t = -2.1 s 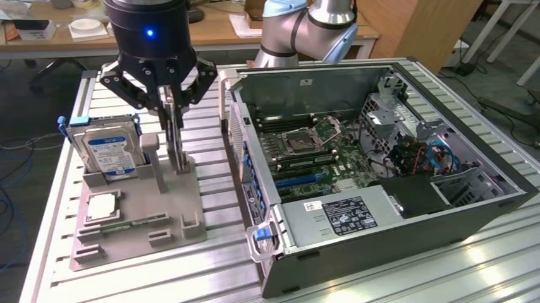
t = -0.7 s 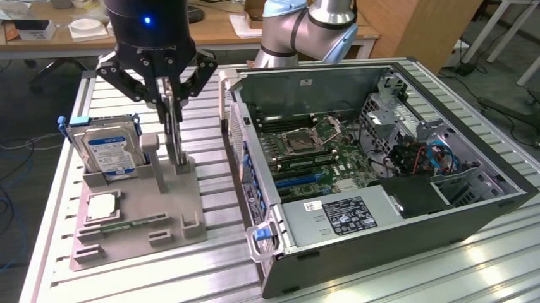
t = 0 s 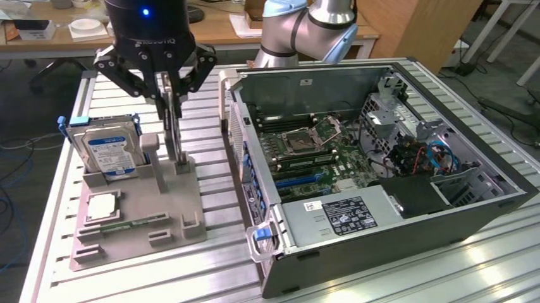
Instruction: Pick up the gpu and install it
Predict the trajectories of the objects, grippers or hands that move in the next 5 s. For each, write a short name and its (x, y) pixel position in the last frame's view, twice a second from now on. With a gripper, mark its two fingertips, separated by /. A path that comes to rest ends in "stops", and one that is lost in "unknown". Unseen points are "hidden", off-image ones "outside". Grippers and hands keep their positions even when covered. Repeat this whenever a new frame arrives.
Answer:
black graphics card: (172, 121) (171, 118) (170, 114) (169, 111) (169, 108) (168, 104) (168, 102) (171, 101) (174, 101) (176, 101) (179, 101)
gripper: (177, 118)/(165, 119) (177, 115)/(164, 117) (176, 113)/(164, 114) (176, 110)/(163, 111) (175, 108)/(163, 109) (175, 104)/(162, 106) (174, 103)/(162, 104) (175, 103)/(162, 104) (179, 103)/(166, 104) (183, 102)/(170, 103) (186, 102)/(173, 103)

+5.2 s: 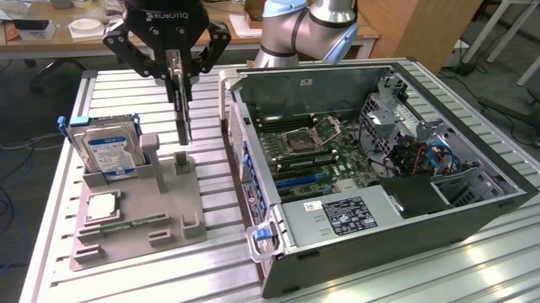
black graphics card: (181, 101) (182, 101) (185, 101) (189, 101) (192, 101) (195, 101) (200, 101) (205, 100) (210, 100) (215, 99) (220, 98)
gripper: (187, 102)/(174, 103) (188, 103)/(176, 104) (191, 103)/(179, 104) (195, 103)/(183, 104) (197, 103)/(185, 104) (200, 103)/(187, 104) (204, 103)/(192, 104) (209, 102)/(197, 103) (213, 102)/(201, 103) (218, 101)/(206, 102) (222, 101)/(210, 102)

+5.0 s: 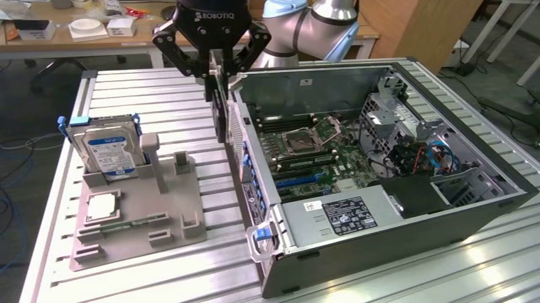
black graphics card: (220, 98) (225, 98) (229, 98) (234, 97) (238, 97) (242, 96) (246, 95) (250, 95) (254, 94) (257, 94) (261, 94)
gripper: (222, 101)/(210, 102) (226, 100)/(214, 101) (230, 100)/(219, 101) (234, 100)/(223, 101) (239, 99)/(227, 100) (243, 99)/(231, 100) (247, 98)/(236, 99) (250, 98)/(239, 98) (254, 97)/(243, 98) (257, 97)/(246, 98) (260, 97)/(249, 98)

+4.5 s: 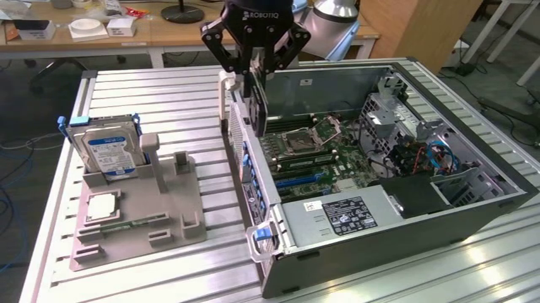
black graphics card: (257, 94) (261, 94) (263, 93) (266, 93) (269, 93) (273, 93) (277, 92) (280, 92) (283, 92) (286, 92) (289, 91)
gripper: (257, 97)/(246, 98) (260, 97)/(249, 98) (263, 96)/(252, 97) (266, 96)/(255, 97) (268, 96)/(257, 97) (272, 96)/(261, 96) (275, 95)/(265, 96) (279, 95)/(268, 96) (282, 95)/(272, 95) (286, 94)/(275, 95) (289, 94)/(278, 95)

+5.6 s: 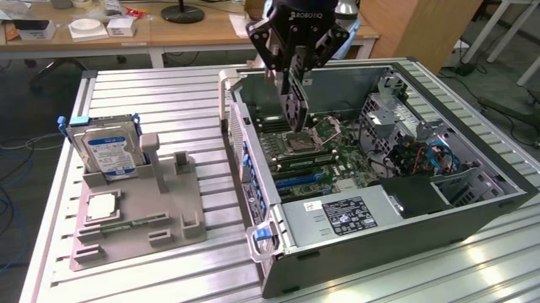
black graphics card: (293, 91) (296, 91) (299, 90) (303, 90) (306, 90) (310, 90) (314, 89) (317, 89) (320, 89) (323, 88) (326, 88)
gripper: (292, 94)/(282, 95) (295, 94)/(285, 94) (298, 93)/(288, 94) (301, 93)/(291, 94) (305, 93)/(295, 93) (308, 92)/(298, 93) (311, 92)/(301, 93) (315, 92)/(305, 92) (318, 91)/(308, 92) (320, 91)/(310, 92) (322, 91)/(313, 92)

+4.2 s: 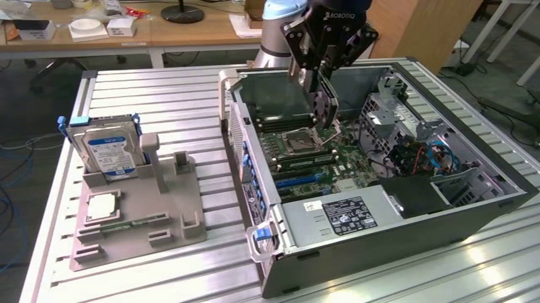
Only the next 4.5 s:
black graphics card: (321, 88) (324, 88) (327, 88) (330, 88) (333, 88) (336, 88) (340, 87) (343, 87) (346, 86) (349, 86)
gripper: (319, 91)/(309, 92) (321, 91)/(311, 92) (323, 91)/(314, 92) (327, 91)/(317, 91) (330, 90)/(321, 91) (333, 90)/(324, 91) (336, 90)/(327, 90) (340, 89)/(331, 90) (343, 89)/(334, 90) (346, 89)/(337, 89)

